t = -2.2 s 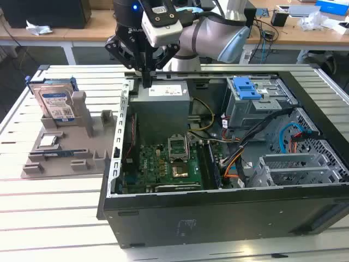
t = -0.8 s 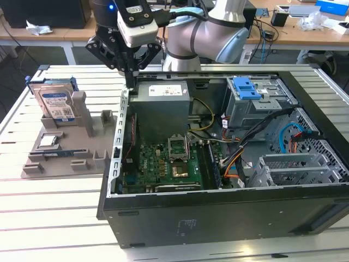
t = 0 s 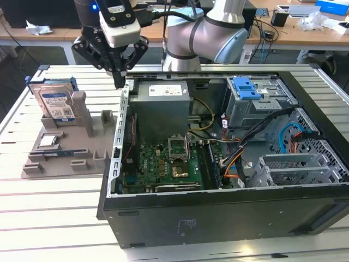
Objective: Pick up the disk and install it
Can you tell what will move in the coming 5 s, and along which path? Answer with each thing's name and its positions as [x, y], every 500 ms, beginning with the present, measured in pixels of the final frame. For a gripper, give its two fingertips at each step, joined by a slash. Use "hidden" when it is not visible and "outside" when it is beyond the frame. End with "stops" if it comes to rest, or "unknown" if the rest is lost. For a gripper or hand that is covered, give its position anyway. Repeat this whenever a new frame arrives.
black robot gripper: [118, 88]/[122, 87] [113, 88]/[117, 87] [107, 88]/[112, 87] [101, 88]/[105, 88] [95, 89]/[99, 88] [89, 89]/[94, 88] [84, 89]/[89, 88] [78, 89]/[83, 88] [72, 89]/[76, 88] [66, 89]/[70, 88] [59, 89]/[63, 88]

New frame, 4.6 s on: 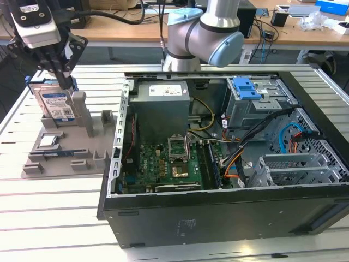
black robot gripper: [65, 89]/[69, 88] [57, 89]/[62, 88] [50, 89]/[54, 88] [45, 90]/[49, 88] [41, 90]/[45, 88] [37, 90]/[41, 88] [32, 90]/[36, 88] [27, 90]/[31, 88] [22, 90]/[27, 89] [19, 91]/[23, 89] [17, 91]/[21, 89]

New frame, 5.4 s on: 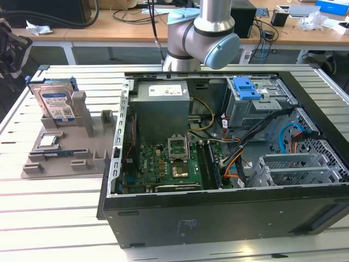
black robot gripper: [16, 91]/[20, 89] [15, 91]/[20, 89] [15, 91]/[19, 89] [14, 91]/[18, 90] [11, 91]/[16, 90] [9, 91]/[14, 90] [7, 91]/[12, 90] [6, 90]/[10, 89] [6, 88]/[11, 86] [8, 85]/[13, 84] [11, 82]/[15, 81]

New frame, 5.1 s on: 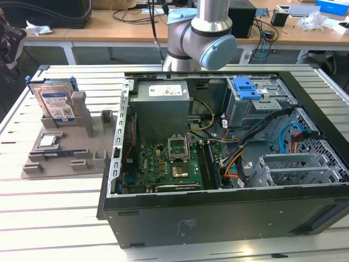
black robot gripper: [11, 82]/[16, 80] [12, 81]/[16, 80] [12, 81]/[17, 79] [13, 81]/[17, 79] [14, 79]/[19, 77] [17, 77]/[21, 75] [18, 75]/[22, 74] stops

